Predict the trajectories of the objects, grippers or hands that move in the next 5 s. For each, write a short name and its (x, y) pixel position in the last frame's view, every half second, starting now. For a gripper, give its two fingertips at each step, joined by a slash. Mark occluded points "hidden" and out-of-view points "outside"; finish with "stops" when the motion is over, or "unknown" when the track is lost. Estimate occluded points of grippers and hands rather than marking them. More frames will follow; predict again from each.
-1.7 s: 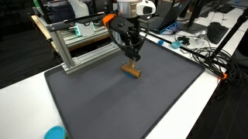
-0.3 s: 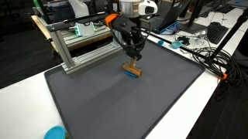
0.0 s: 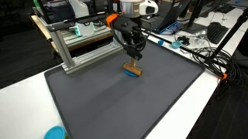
wooden hand roller: (133, 67) (134, 66) (136, 64) (141, 60) (141, 58) (138, 61) (135, 64) (133, 65) stops
gripper: (136, 53)/(130, 50) (137, 53)/(131, 50) (138, 53)/(132, 49) (145, 48)/(138, 45) (147, 40)/(141, 37) (145, 45)/(140, 42) (142, 47)/(136, 44) (140, 50)/(135, 46) (141, 50)/(136, 46) (140, 50)/(135, 47) (138, 51)/(134, 47)

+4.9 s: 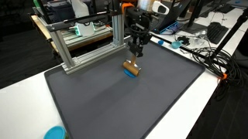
wooden hand roller: (132, 66) (131, 67) (130, 67) (129, 68) (124, 69) (129, 69) (150, 42) (149, 32) (140, 28) (131, 24) (122, 25)
gripper: (139, 51)/(134, 47) (137, 51)/(133, 48) (137, 52)/(132, 48) (135, 52)/(131, 48) (132, 54)/(129, 50) (134, 54)/(131, 50) (156, 13)/(151, 12) (151, 2)/(149, 2) (146, 3)/(146, 3) outside (118, 3)/(125, 3)

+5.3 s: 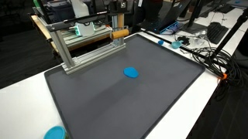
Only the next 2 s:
wooden hand roller: (120, 30) (117, 29) (110, 28) (108, 28) (107, 29)
gripper: (117, 7)/(124, 6) (113, 6)/(120, 6) (105, 7)/(112, 6) (104, 7)/(111, 6) (102, 9)/(109, 8)

